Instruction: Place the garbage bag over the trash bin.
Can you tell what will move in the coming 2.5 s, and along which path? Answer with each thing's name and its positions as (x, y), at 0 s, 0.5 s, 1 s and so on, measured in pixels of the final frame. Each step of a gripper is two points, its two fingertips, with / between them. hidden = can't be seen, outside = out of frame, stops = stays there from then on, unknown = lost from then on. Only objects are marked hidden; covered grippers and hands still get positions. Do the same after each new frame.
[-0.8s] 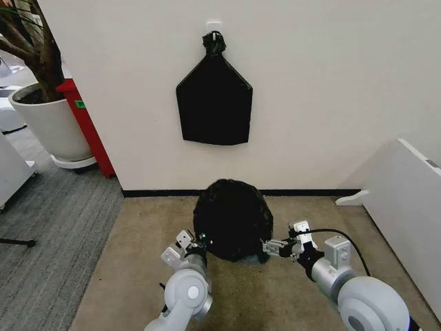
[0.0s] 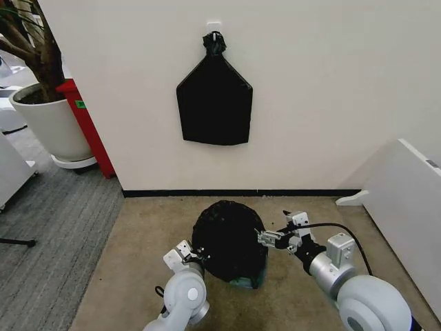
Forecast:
black garbage bag: (230, 242) (231, 240) (236, 234) stops
robot's left gripper: (201, 250)/(201, 250) (196, 251)/(206, 243) (182, 233)/(203, 220) (165, 204)/(191, 201) (154, 190)/(180, 192) (150, 192)/(176, 193)
robot's right gripper: (281, 211)/(254, 220) (279, 212)/(253, 221) (279, 209)/(253, 217) (287, 197)/(262, 200) (292, 187)/(267, 191) (296, 187)/(270, 190)

